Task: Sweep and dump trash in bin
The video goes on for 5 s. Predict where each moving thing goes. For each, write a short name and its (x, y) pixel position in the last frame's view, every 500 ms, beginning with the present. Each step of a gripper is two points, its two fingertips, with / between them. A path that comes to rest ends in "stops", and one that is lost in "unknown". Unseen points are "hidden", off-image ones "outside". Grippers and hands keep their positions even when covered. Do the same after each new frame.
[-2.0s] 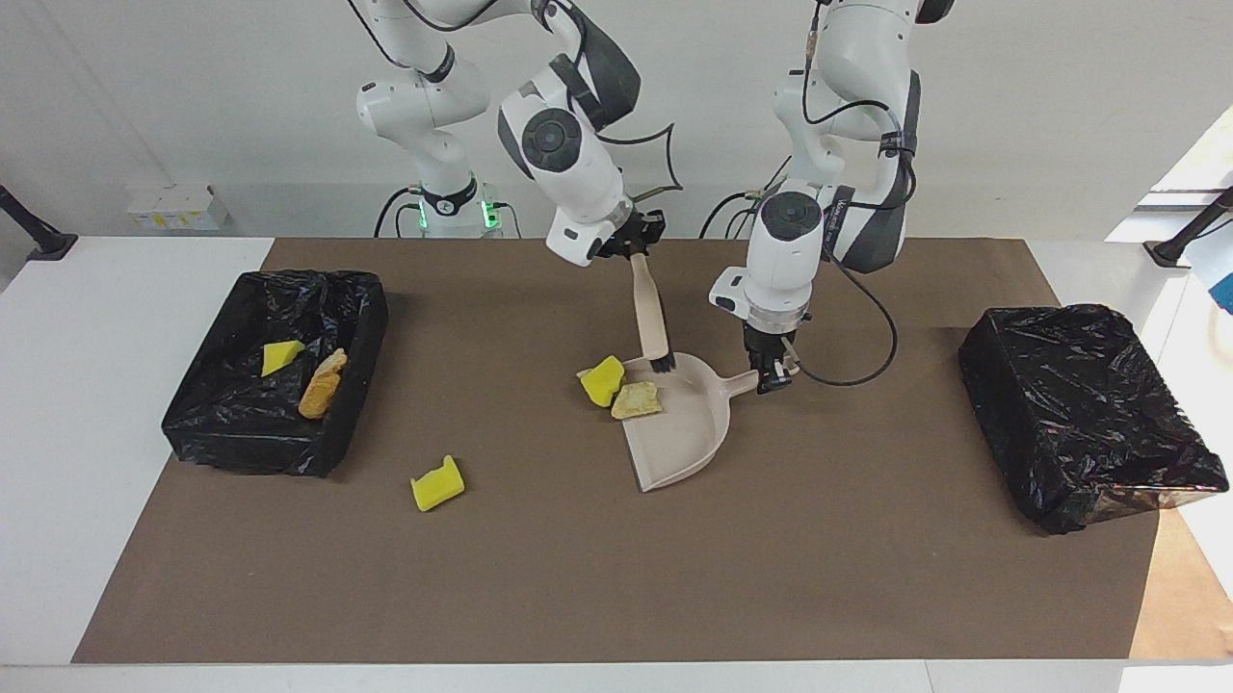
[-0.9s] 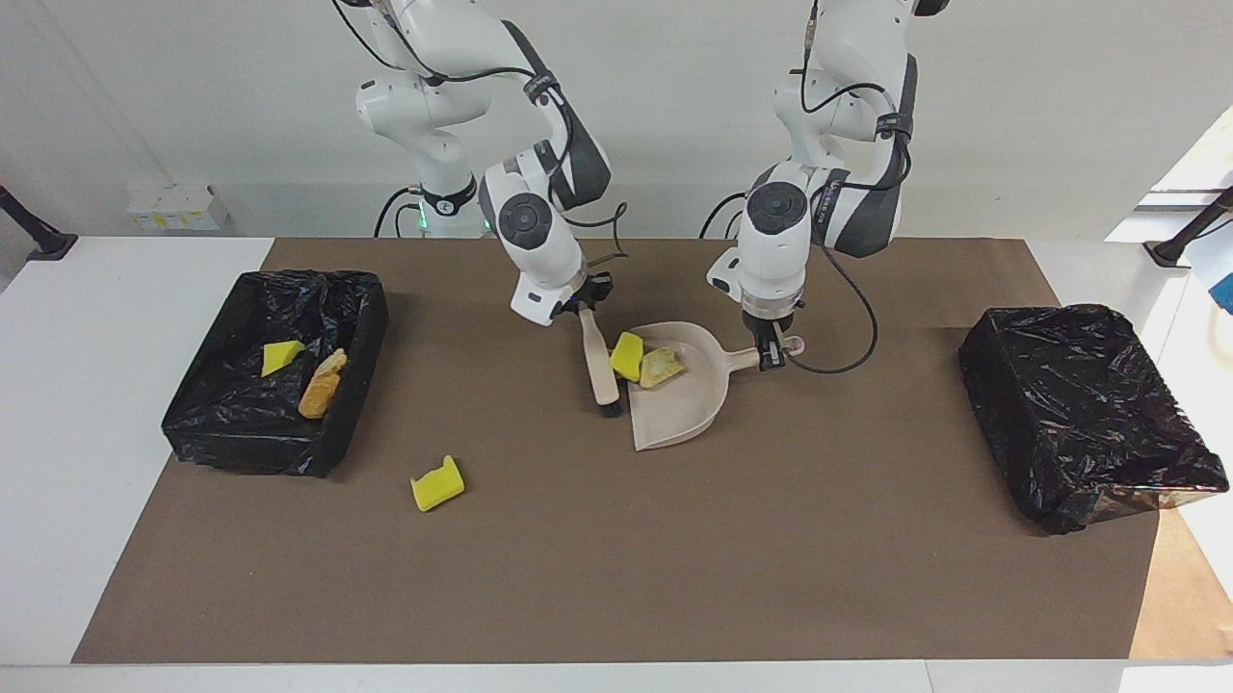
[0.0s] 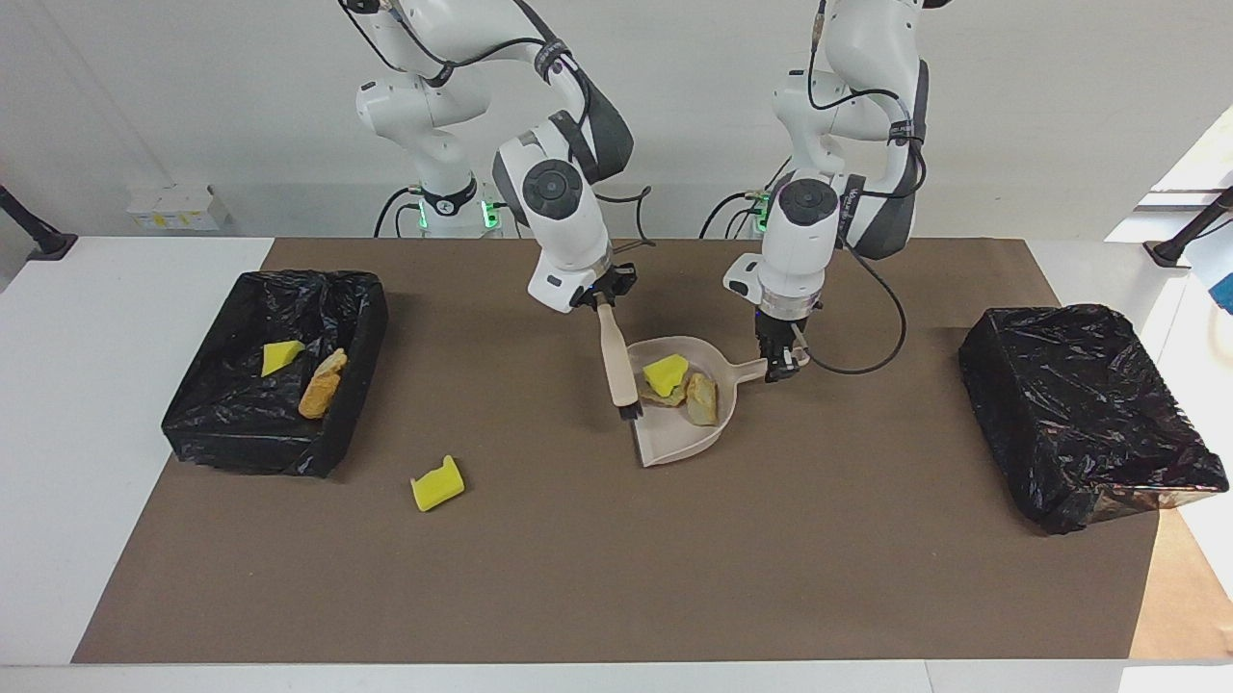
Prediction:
beige hand brush: (615, 350) (540, 377) (394, 422) (399, 441) (436, 444) (527, 412) (576, 385) (650, 342) (650, 336) (623, 323) (614, 277)
beige dustpan: (686, 398) (696, 407) (729, 403) (725, 401) (716, 401) (700, 405) (685, 413) (681, 416) (690, 420) (698, 420) (703, 422)
yellow and green sponge: (665, 373) (688, 389) (721, 385) (717, 384) (709, 384) (691, 389) (682, 391) (710, 365) (730, 374) (723, 383) (732, 387)
yellow and green sponge: (437, 485) (437, 485) (437, 485) (444, 483) (477, 474) (563, 452) (611, 429) (679, 374) (687, 379) (667, 386) (675, 393)
pale bread chunk: (701, 398) (719, 411) (752, 406) (748, 405) (739, 404) (723, 406) (709, 412) (710, 415) (717, 422) (716, 424) (725, 427)
flat pale bread piece: (665, 393) (675, 400) (706, 397) (703, 394) (695, 393) (679, 399) (672, 405) (694, 388) stops
robot's left gripper: (765, 367)/(771, 382) (782, 376)/(789, 391) (823, 369)/(831, 385) (816, 370)/(824, 386) (811, 368)/(818, 385) (784, 365)/(793, 381) (770, 367)/(778, 382) (763, 372)/(771, 387) (774, 379)/(782, 393) (781, 380)/(789, 395) (787, 386)/(795, 401)
robot's right gripper: (594, 308)/(607, 304) (527, 332)/(541, 329) (371, 379)/(387, 375) (335, 420)/(352, 415) (418, 397)/(433, 393) (533, 361)/(547, 361) (570, 343)/(584, 342) (642, 291)/(655, 288) (637, 289)/(651, 287) (609, 273)/(623, 271) (604, 229)/(618, 227)

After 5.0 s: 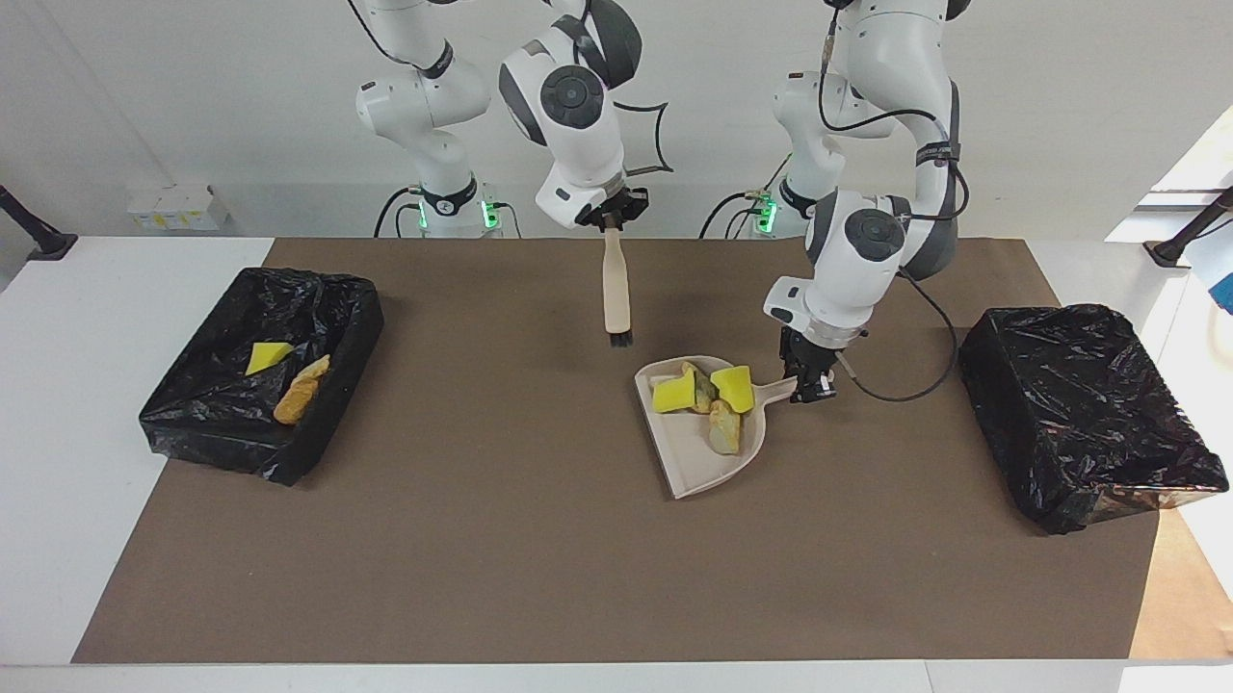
beige hand brush: (615, 277) (601, 249) (595, 252) stops
beige dustpan: (703, 422) (740, 425) (817, 433) (903, 438) (998, 407) (1087, 374) (1142, 377) (1170, 380) (1202, 343) (1156, 360) (1030, 380)
yellow and green sponge: (732, 387) (771, 388) (849, 393) (936, 396) (1029, 366) (1106, 332) (1154, 334) (1121, 354) (1102, 354) hidden (1104, 358)
yellow and green sponge: (674, 393) (708, 391) (782, 397) (865, 402) (959, 370) (1043, 341) (1085, 346) (1044, 372) (1040, 373) (1040, 373) hidden
pale bread chunk: (724, 427) (761, 432) (838, 440) (924, 445) (1019, 416) (1109, 382) (1163, 383) (1132, 405) (1125, 422) hidden (1121, 420)
flat pale bread piece: (697, 389) (733, 389) (804, 394) (885, 398) (977, 370) (1062, 341) (1113, 347) (1082, 365) (1077, 373) hidden hidden
robot's left gripper: (787, 386)/(795, 401) (820, 391)/(829, 407) (905, 389)/(917, 406) (995, 398)/(1009, 416) (1092, 372)/(1106, 390) (1190, 333)/(1206, 349) outside outside outside outside (1131, 308)/(1150, 324)
robot's right gripper: (604, 229)/(618, 228) (590, 204)/(603, 203) (590, 218)/(603, 218) (590, 229)/(602, 229) (593, 231)/(607, 231) (579, 226)/(610, 228) (515, 206)/(566, 209) (445, 189)/(502, 194) (406, 193)/(467, 199) (348, 207)/(414, 211) (332, 223)/(402, 225)

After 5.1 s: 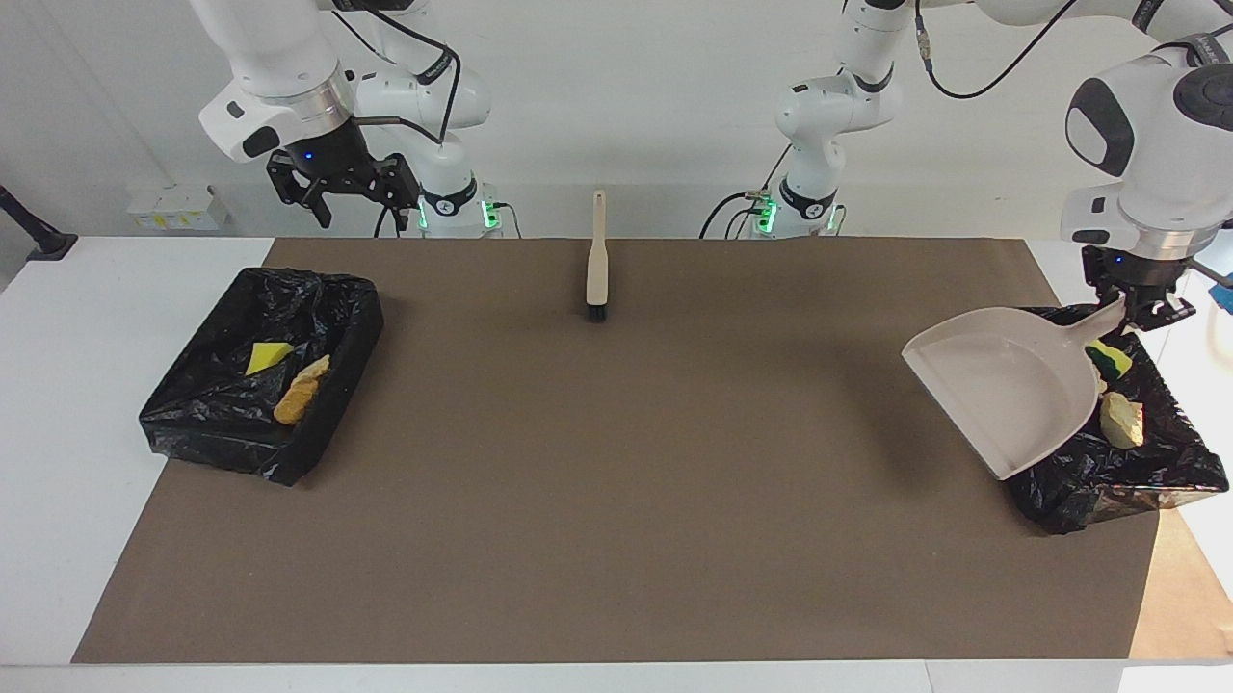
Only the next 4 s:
beige dustpan: (1008, 383) (913, 409) (813, 438) (707, 453) (636, 451) stops
robot's left gripper: (1111, 311)/(1129, 327) (987, 332)/(1006, 345) (870, 351)/(889, 362) (733, 363)/(752, 370) (633, 361)/(652, 364) (616, 371)/(650, 371) (698, 382)/(755, 376) (850, 367)/(912, 366) (936, 260)/(1004, 267)
robot's right gripper: (330, 223)/(401, 225) (324, 220)/(395, 223) (323, 220)/(395, 223) (312, 220)/(382, 225) (310, 220)/(381, 225) (303, 220)/(374, 226) stops

